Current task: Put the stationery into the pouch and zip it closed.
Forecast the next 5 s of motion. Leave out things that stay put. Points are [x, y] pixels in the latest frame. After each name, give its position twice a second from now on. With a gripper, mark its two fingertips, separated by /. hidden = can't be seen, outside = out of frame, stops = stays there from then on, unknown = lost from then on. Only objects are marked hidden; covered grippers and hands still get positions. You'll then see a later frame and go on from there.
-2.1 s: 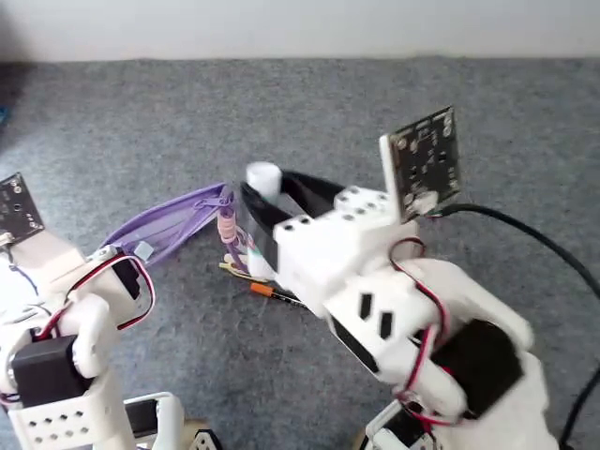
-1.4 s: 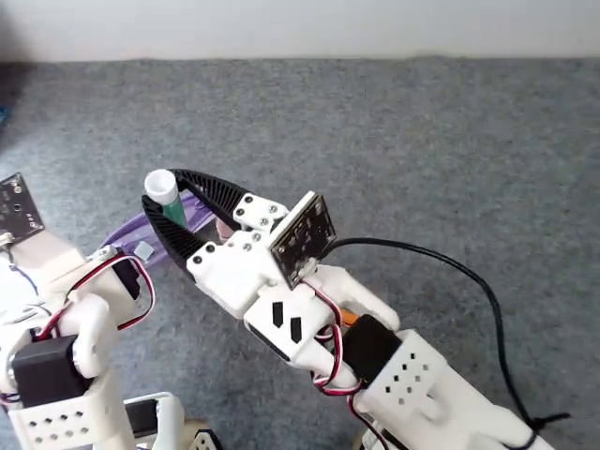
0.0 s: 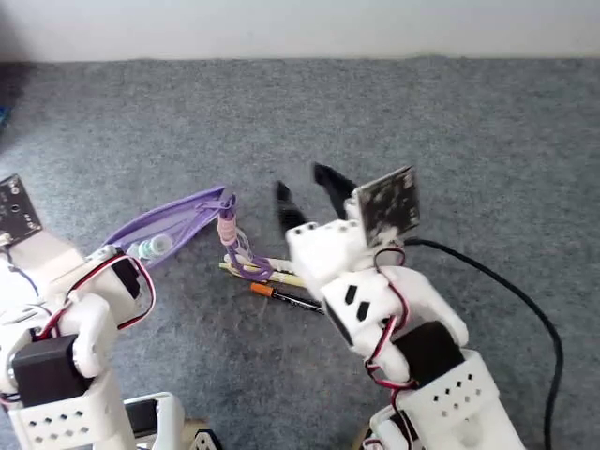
green and white glue stick: [152, 247] [170, 231] stops
black and orange marker: [304, 304] [304, 304] [304, 304] [315, 303] [335, 302] [392, 308] [409, 306] [407, 303] [405, 301] [413, 299] [396, 293]
right gripper: [279, 183]/[316, 166] [319, 262]/[353, 250] [312, 297]/[338, 277] [315, 304]/[333, 287] [332, 307]/[341, 299] [388, 308]/[398, 303] [397, 291]/[424, 278] [390, 279]/[414, 268] [382, 267]/[403, 257] [394, 262]/[408, 256] [368, 249]/[386, 240]

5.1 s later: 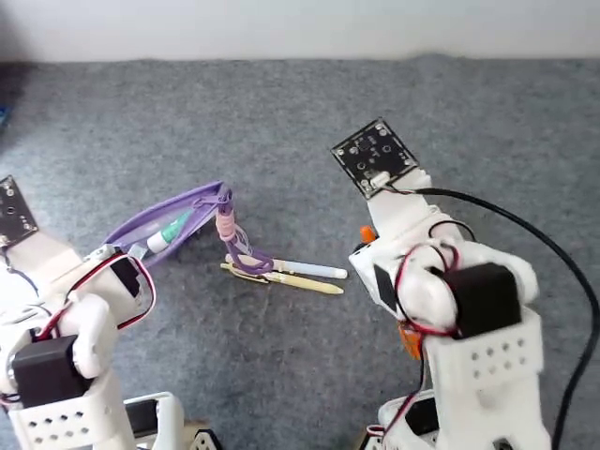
black and orange marker: [391, 292] [307, 255] [159, 192] [153, 209] [158, 239] [160, 250] stops
cream and pale blue pen: [286, 265] [286, 265] hidden hidden [286, 265] [286, 265] [286, 265] [286, 265] [287, 265] [289, 265] [322, 265]
right gripper: [361, 246]/[380, 236] [288, 218]/[312, 203] [115, 149]/[141, 130] [116, 176]/[139, 162] [221, 167]/[243, 154] [267, 188]/[287, 174] [272, 228]/[290, 213] [277, 269]/[292, 252] [279, 269]/[291, 255] [280, 270]/[289, 257] [316, 273]/[326, 262]

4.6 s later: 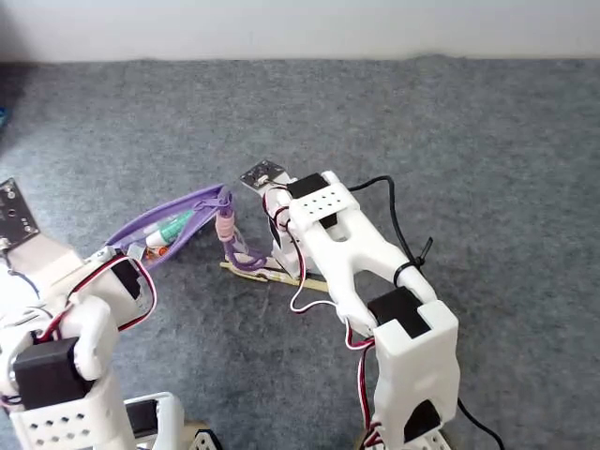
cream and pale blue pen: [289, 265] [331, 264] [372, 264] [382, 262] [383, 261] [364, 253] [314, 236] [263, 219] [194, 201] [158, 206] [169, 234]
right gripper: [280, 270]/[289, 258] [325, 273]/[336, 262] [371, 277]/[382, 267] [373, 265]/[386, 256] [366, 249]/[378, 241] [339, 231]/[354, 222] [285, 210]/[305, 198] [231, 189]/[256, 174] [156, 170]/[181, 154] [127, 181]/[153, 155] [184, 229]/[211, 194]

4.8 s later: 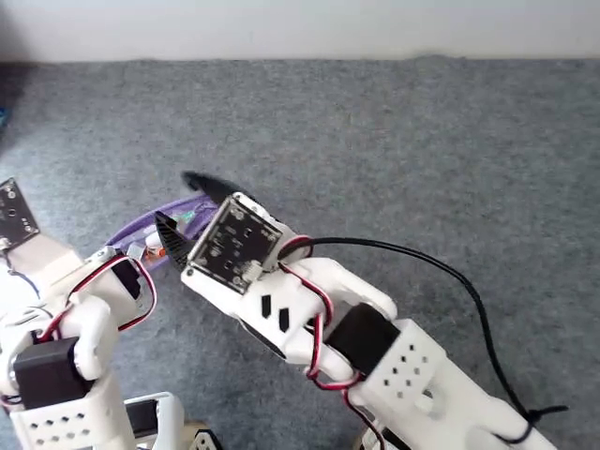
cream and pale blue pen: [170, 232] [168, 238] [166, 243] stops
yellow pen: hidden hidden [281, 278] [281, 278] [281, 278] [305, 283] [344, 291] [377, 298] [379, 296] [375, 293] [343, 277]
right gripper: [157, 213]/[185, 175] [224, 253]/[252, 222] [292, 294]/[318, 269] [295, 295]/[315, 276] [281, 287]/[295, 272] [300, 289]/[311, 277] [341, 297]/[351, 288] [371, 300]/[383, 290] [350, 282]/[370, 266] [336, 269]/[352, 257] [309, 251]/[321, 241]

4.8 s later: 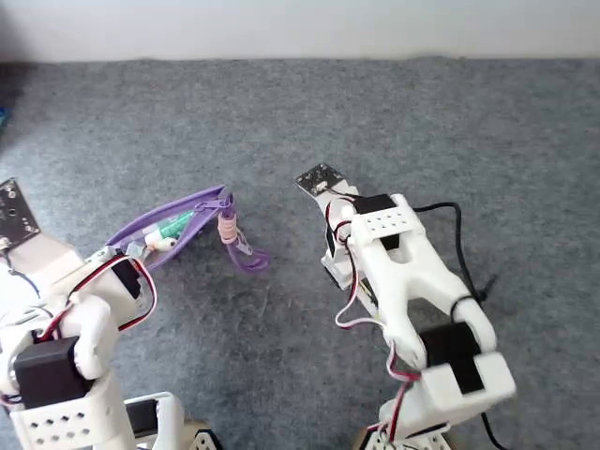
yellow pen: [371, 292] [300, 254] [228, 215] [171, 189] [172, 210] [174, 231] [174, 240] stops
right gripper: [339, 267]/[350, 260] [263, 227]/[279, 214] [187, 186]/[208, 169] [130, 160]/[156, 135] [148, 191]/[178, 151] [165, 221]/[199, 166] [179, 234]/[200, 199] [204, 235]/[219, 225] [251, 234]/[285, 223] [298, 233]/[351, 221] [224, 246]/[265, 220]

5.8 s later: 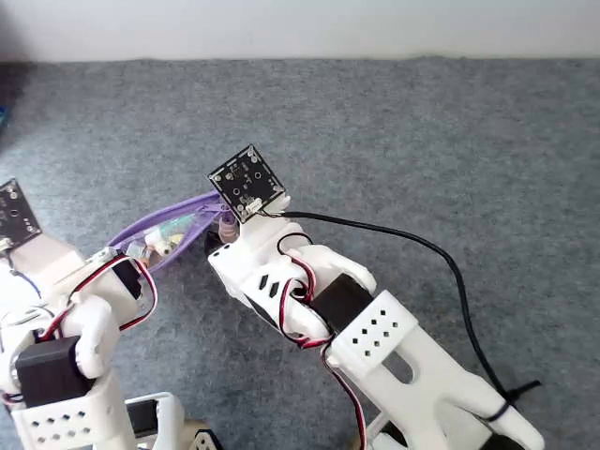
purple zipper pouch: [171, 232] [171, 232] [171, 232] [169, 230] [176, 234] [183, 239] [181, 241] [179, 244] [179, 244] [185, 235] [191, 226]
cream and pale blue pen: [164, 248] [164, 248] [164, 248] [163, 247] hidden hidden hidden hidden [180, 252] [176, 245] [172, 237]
left gripper: [124, 258]/[131, 264] [124, 258]/[131, 264] [124, 258]/[131, 264] [124, 258]/[131, 264] [119, 252]/[166, 243] [114, 246]/[202, 221] [115, 243]/[189, 225] [116, 240]/[176, 228] [120, 241]/[168, 234] [137, 254]/[175, 250] [154, 266]/[183, 266]
right gripper: [210, 232]/[245, 206] [212, 236]/[242, 212] [213, 228]/[239, 209] [209, 228]/[232, 215] [226, 223]/[250, 210] [244, 218]/[267, 206] [243, 228]/[265, 214] [242, 239]/[262, 222] [240, 243]/[259, 224] [235, 223]/[256, 206] [229, 203]/[253, 188]

